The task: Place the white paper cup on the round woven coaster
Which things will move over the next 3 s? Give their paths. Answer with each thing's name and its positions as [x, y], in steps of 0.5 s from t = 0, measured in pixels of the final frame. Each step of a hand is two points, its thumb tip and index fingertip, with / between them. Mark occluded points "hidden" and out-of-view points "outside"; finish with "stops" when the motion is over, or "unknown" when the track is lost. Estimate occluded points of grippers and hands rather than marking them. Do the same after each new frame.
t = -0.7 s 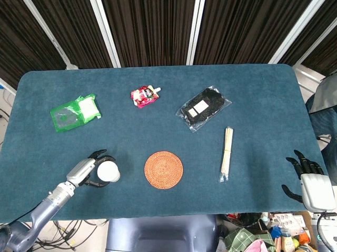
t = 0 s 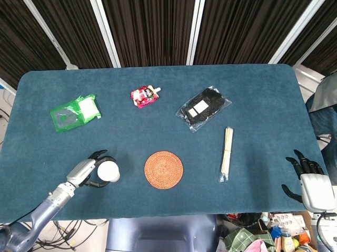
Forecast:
white paper cup: [108, 172] [107, 171] [115, 165] [143, 161] [157, 167] [162, 170] [162, 170]
left robot hand: [108, 183]/[115, 160] [107, 182]/[114, 160] [116, 176]/[122, 154] [143, 173]/[151, 151] [156, 178]/[165, 154] [154, 180]/[164, 146] [142, 175]/[152, 140]

